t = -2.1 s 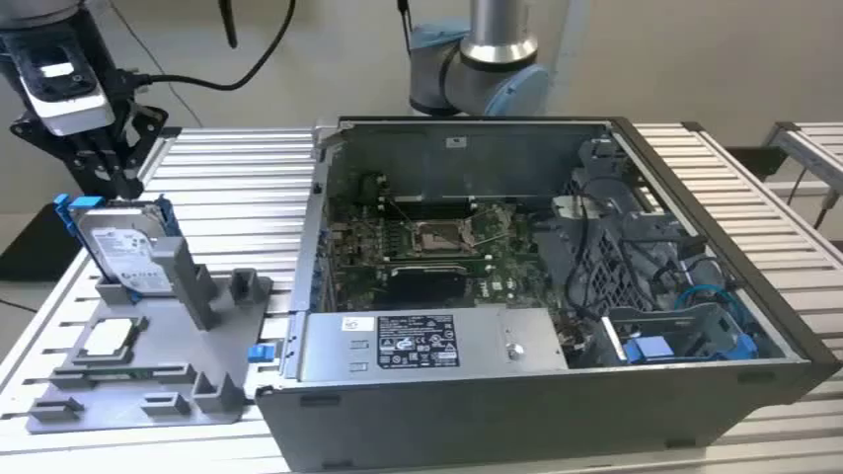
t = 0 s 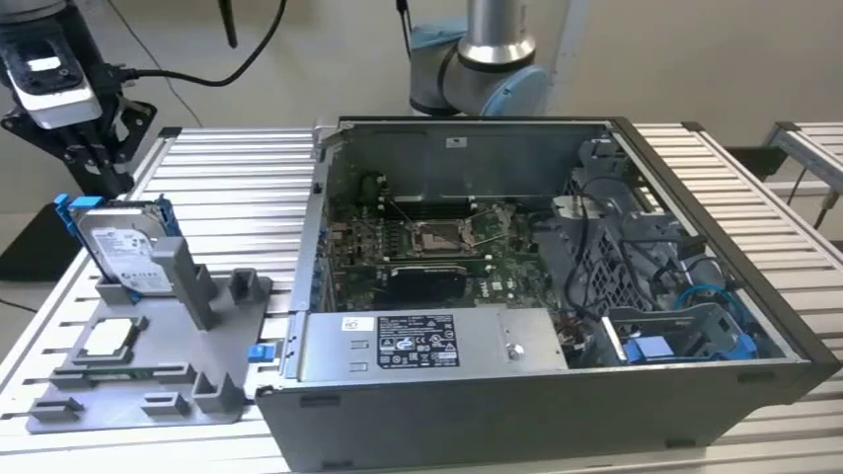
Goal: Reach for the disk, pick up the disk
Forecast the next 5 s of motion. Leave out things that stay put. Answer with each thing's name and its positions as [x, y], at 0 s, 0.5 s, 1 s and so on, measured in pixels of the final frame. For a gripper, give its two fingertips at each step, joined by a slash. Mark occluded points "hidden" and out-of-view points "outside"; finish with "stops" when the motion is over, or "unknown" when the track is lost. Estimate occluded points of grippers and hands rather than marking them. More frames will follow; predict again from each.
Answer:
gripper: [136, 201]/[136, 201] [115, 199]/[115, 199] [98, 199]/[98, 199] [91, 199]/[91, 199] stops

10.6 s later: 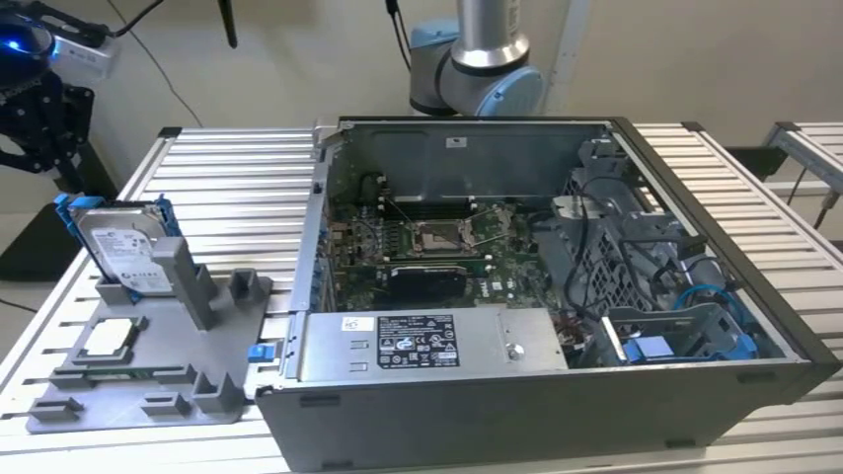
gripper: [87, 203]/[87, 203] [87, 203]/[87, 203] [87, 203]/[87, 203] [105, 170]/[57, 223] [107, 171]/[59, 225] [109, 172]/[64, 226] [110, 174]/[68, 227] [109, 176]/[70, 230] [109, 178]/[75, 232] [110, 182]/[78, 236] [112, 186]/[81, 241]

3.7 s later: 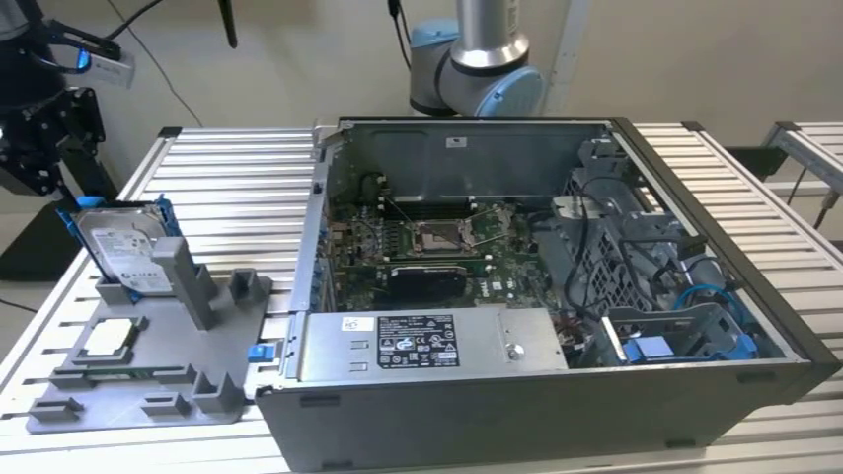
gripper: [109, 176]/[72, 230] [110, 179]/[77, 233] [111, 183]/[79, 238] [112, 188]/[81, 243] [111, 194]/[82, 249] [113, 196]/[86, 252] [116, 200]/[89, 257] [118, 204]/[92, 260] [121, 208]/[96, 264] [124, 212]/[100, 269] [126, 215]/[103, 271]

